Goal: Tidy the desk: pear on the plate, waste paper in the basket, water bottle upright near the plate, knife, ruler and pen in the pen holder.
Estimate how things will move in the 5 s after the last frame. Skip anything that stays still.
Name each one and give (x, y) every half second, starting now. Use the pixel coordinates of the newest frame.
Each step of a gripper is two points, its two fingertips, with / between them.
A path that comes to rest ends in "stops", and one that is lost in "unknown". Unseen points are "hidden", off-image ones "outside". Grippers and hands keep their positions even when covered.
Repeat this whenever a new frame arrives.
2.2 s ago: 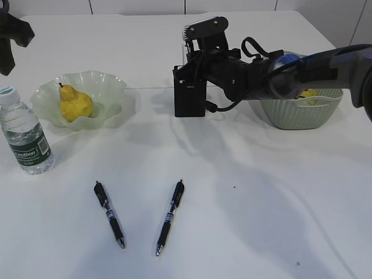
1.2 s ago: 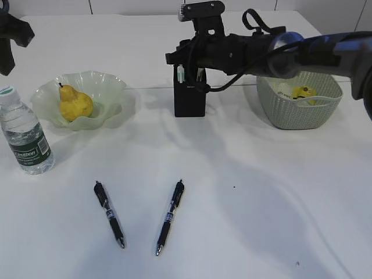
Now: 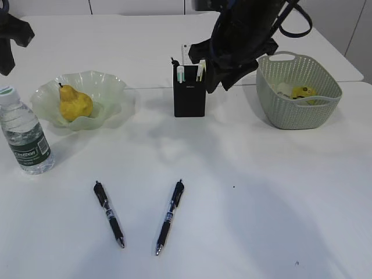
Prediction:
robot's right gripper: (208, 89)/(224, 87) (170, 104)/(188, 103) (166, 112)/(185, 114) (161, 162)/(181, 163) (165, 186)/(184, 186) (161, 184)/(179, 186) (162, 192)/(180, 194) (167, 193)/(185, 195) stops

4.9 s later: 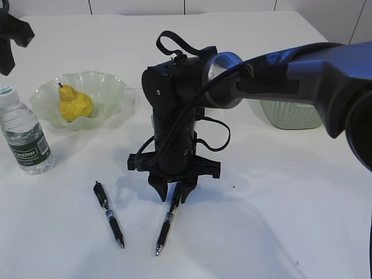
black ballpoint pen: (170, 217) (170, 217) (170, 217) (170, 217) (170, 217) (170, 217) (170, 217) (170, 217) (170, 217) (171, 197) (172, 174)
robot's right gripper: (166, 196)/(184, 198) (166, 195)/(183, 197) (166, 195)/(183, 196) (166, 194)/(183, 196) (167, 193)/(184, 194) (168, 192)/(186, 194) (168, 197)/(185, 199) (168, 198)/(185, 200) (168, 201)/(184, 203) (173, 199)/(182, 200) (172, 166)/(180, 165)

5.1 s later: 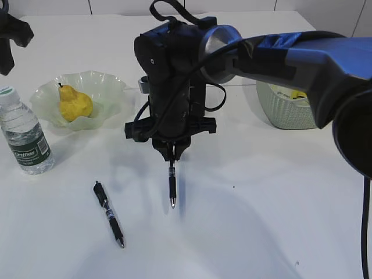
black ballpoint pen: (172, 169) (177, 132) (186, 99) (192, 74) (197, 46) (199, 20) (193, 7) (192, 6) (185, 15) (186, 24) (188, 32)
robot's left gripper: outside/(3, 66) outside/(3, 66) outside/(3, 66) outside/(3, 66) outside/(4, 66) outside/(8, 62) outside/(9, 61) outside/(9, 60) outside/(9, 60) (2, 54)/(12, 57) (3, 54)/(13, 56)
robot's right gripper: (169, 155)/(177, 155) (168, 122)/(176, 119) (175, 89)/(184, 86) (181, 44)/(190, 40) (202, 12)/(210, 9) (189, 5)/(196, 2) outside outside outside (185, 9)/(191, 6) (184, 24)/(190, 22)

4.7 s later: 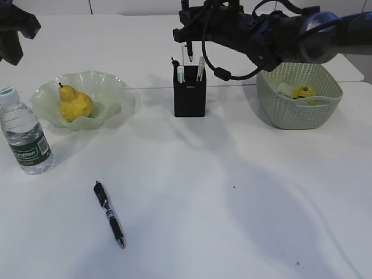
black ballpoint pen: (188, 28) (188, 35) (189, 41) (189, 47) (189, 53) (187, 66) (186, 80) (185, 85) stops
robot's right gripper: (185, 17)/(191, 14) (186, 25)/(192, 23) (188, 31)/(194, 28) (188, 45)/(194, 43) (187, 39)/(193, 37) (187, 41)/(196, 38) (196, 29)/(206, 27) (210, 8)/(221, 4) (213, 13)/(223, 6) (215, 57)/(222, 46) (193, 110)/(203, 104)

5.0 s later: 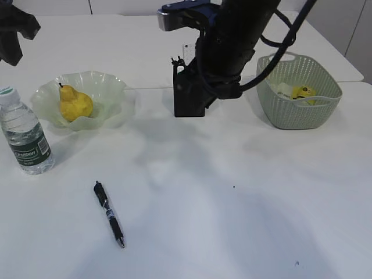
robot's left gripper: (1, 54)/(12, 56) outside/(9, 65) outside outside outside outside stops
robot's right gripper: (193, 110)/(203, 104) (169, 111)/(183, 111) (159, 123)/(174, 123) (140, 156)/(156, 156) (122, 180)/(140, 178) (96, 160)/(112, 158) (108, 164)/(122, 159) (99, 179)/(113, 173) (99, 185)/(113, 179) (97, 192)/(113, 186) (96, 205)/(115, 196)

